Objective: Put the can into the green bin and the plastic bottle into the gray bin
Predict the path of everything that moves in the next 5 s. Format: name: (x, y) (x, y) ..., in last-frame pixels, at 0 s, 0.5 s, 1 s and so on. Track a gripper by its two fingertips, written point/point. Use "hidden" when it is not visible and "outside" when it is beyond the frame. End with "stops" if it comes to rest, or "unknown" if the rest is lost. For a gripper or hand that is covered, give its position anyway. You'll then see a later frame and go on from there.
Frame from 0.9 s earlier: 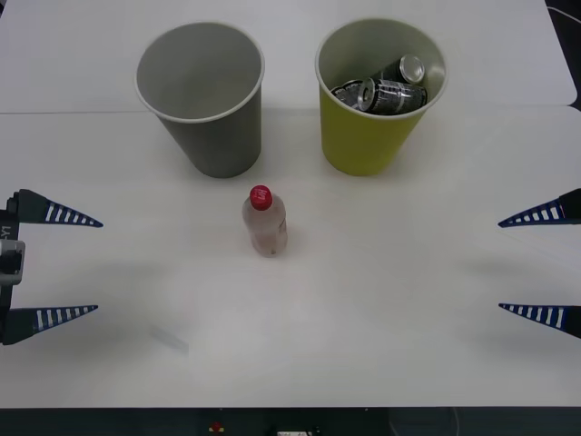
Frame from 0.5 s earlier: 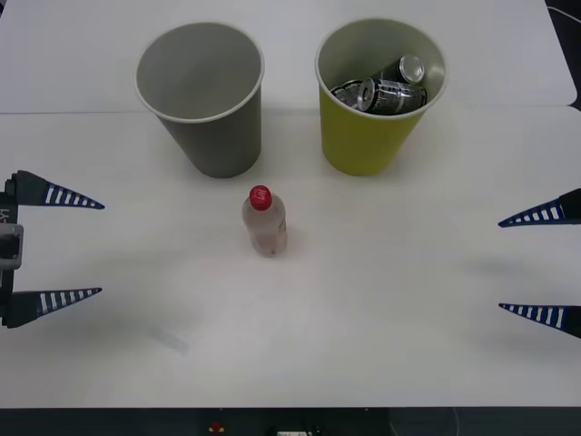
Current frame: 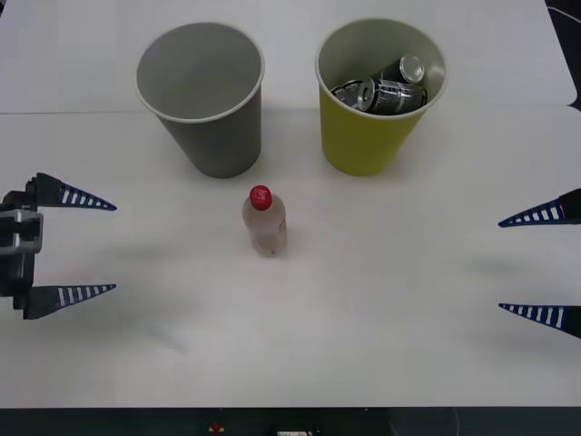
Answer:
plastic bottle with red cap: (265, 223) (265, 223) (265, 223) (265, 223) (265, 223) (265, 223) (265, 223) (265, 226) (261, 227) (247, 225) (227, 224)
robot's left gripper: (110, 285)/(110, 213) (132, 283)/(128, 217) (174, 273)/(164, 215) (208, 269)/(200, 214) (235, 265)/(228, 208) (261, 261)/(254, 205) (279, 258)/(271, 202) (280, 247)/(275, 212) (276, 236)/(274, 223) (260, 239)/(258, 226) (243, 238)/(241, 224)

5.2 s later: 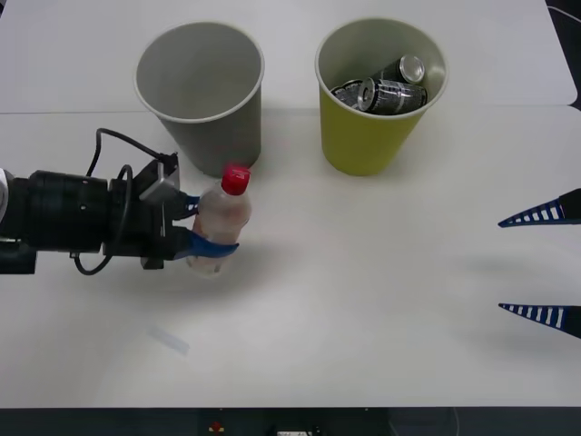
plastic bottle with red cap: (219, 223) (182, 201) (152, 158) (158, 106) (165, 55) (186, 29) (192, 37) (195, 76) (200, 113) stops
robot's left gripper: (233, 235)/(231, 221) (198, 216)/(194, 202) (171, 172)/(163, 160) (145, 113)/(136, 101) (175, 56)/(166, 47) (205, 32)/(195, 22) (200, 32)/(190, 22) (208, 52)/(171, 13) (195, 49)/(167, 11) (176, 91)/(155, 40) (170, 153)/(154, 91)

